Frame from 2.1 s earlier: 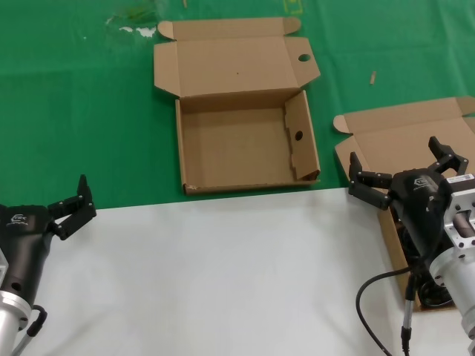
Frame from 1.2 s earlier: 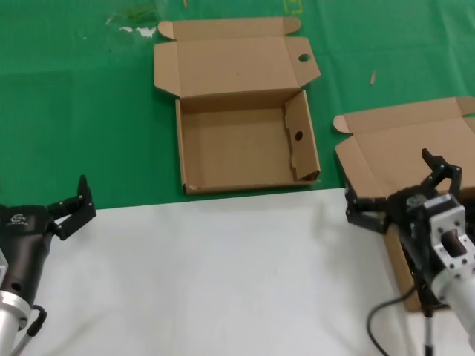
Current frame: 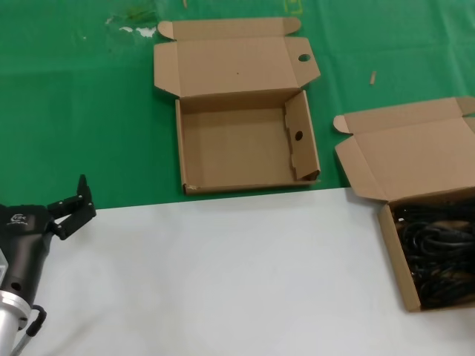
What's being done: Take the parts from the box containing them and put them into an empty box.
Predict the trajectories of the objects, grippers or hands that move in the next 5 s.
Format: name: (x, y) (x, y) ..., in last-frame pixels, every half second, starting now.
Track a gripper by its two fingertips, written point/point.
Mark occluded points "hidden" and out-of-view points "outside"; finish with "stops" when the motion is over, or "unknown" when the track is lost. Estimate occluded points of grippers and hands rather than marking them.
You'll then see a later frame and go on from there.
bundled black power cable: (456, 240) (456, 240) (457, 237) (462, 230) (460, 218) (412, 165) (260, 116) (245, 128) (236, 141) stops
robot's right gripper: outside (470, 261)/(470, 192) (458, 256)/(458, 200) (456, 246)/(457, 216) (460, 229)/(461, 217) (397, 176)/(398, 164) (249, 128)/(248, 115) (233, 139)/(231, 128) (234, 142)/(231, 126) (238, 154)/(231, 115) (243, 163)/(232, 107)

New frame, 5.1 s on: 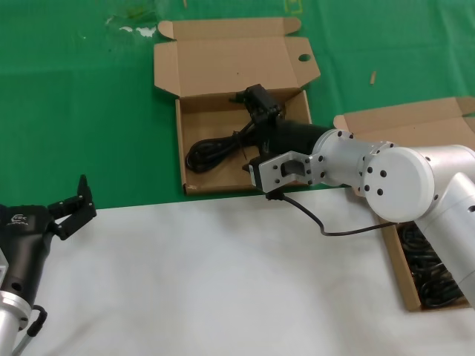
robot's right gripper: (244, 164)/(232, 105) (244, 170)/(234, 101) (234, 169)/(246, 97) (241, 162)/(278, 94) (268, 154)/(326, 100) (311, 151)/(382, 118) (352, 155)/(428, 140) stops

